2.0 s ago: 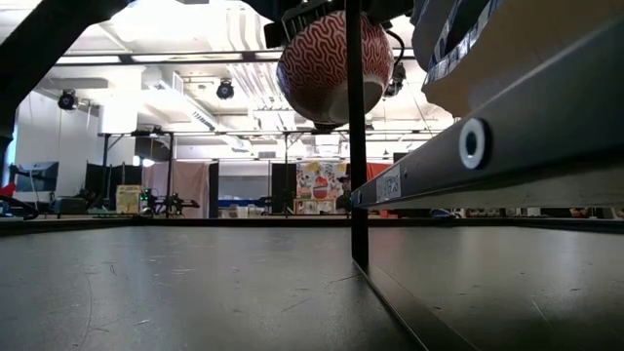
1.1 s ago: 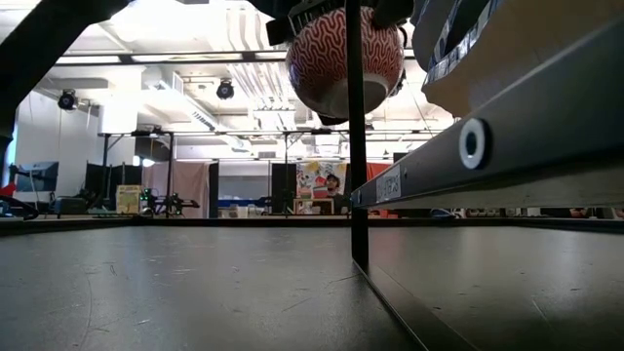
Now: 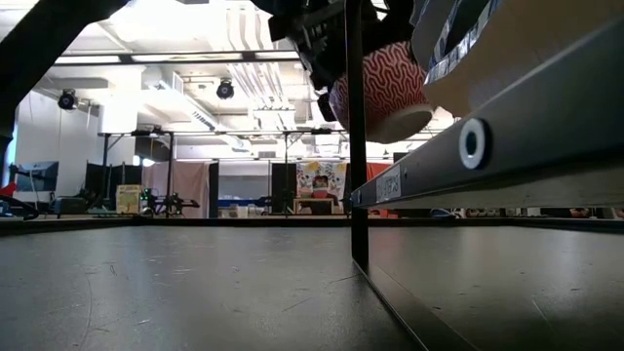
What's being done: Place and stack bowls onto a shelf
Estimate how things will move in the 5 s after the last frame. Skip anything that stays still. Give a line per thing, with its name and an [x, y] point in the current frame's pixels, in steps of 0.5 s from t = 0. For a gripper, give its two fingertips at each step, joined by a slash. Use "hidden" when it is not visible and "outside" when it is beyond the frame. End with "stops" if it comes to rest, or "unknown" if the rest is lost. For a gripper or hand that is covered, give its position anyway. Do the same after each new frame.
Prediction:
red and white patterned bowl: [383, 92] [428, 77] hidden hidden hidden hidden hidden hidden hidden hidden hidden
left gripper: [361, 116]/[370, 98] [359, 124]/[369, 105] [354, 137]/[363, 123] [339, 142]/[348, 129] [325, 135]/[334, 121] [330, 115]/[339, 100] [333, 112]/[342, 97] [334, 110]/[344, 96] [332, 105]/[342, 91] [332, 103]/[342, 88] [345, 90]/[357, 74]
right gripper: [385, 48]/[392, 64] [428, 34]/[434, 51] outside outside outside outside outside outside outside outside outside

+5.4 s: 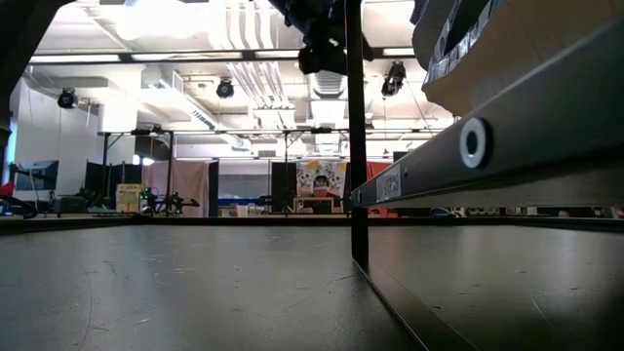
left gripper: [357, 77]/[371, 59] [373, 61]/[386, 42] [378, 53]/[391, 32] [380, 49]/[395, 29] [376, 59]/[390, 40] [369, 72]/[382, 58] [366, 81]/[375, 70] [307, 109]/[315, 99] [235, 123]/[240, 115] [217, 141]/[221, 135] [200, 159]/[202, 154]

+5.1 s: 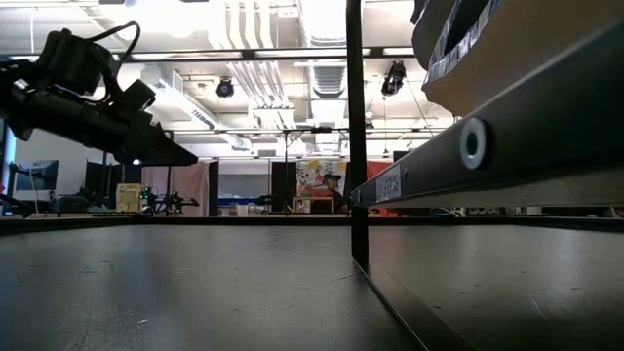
left gripper: [196, 163]/[198, 158] [192, 161]/[194, 152] [188, 159]/[190, 147] [183, 152]/[185, 137] [175, 125]/[179, 113] [166, 98]/[173, 89] [167, 100]/[173, 89] stops

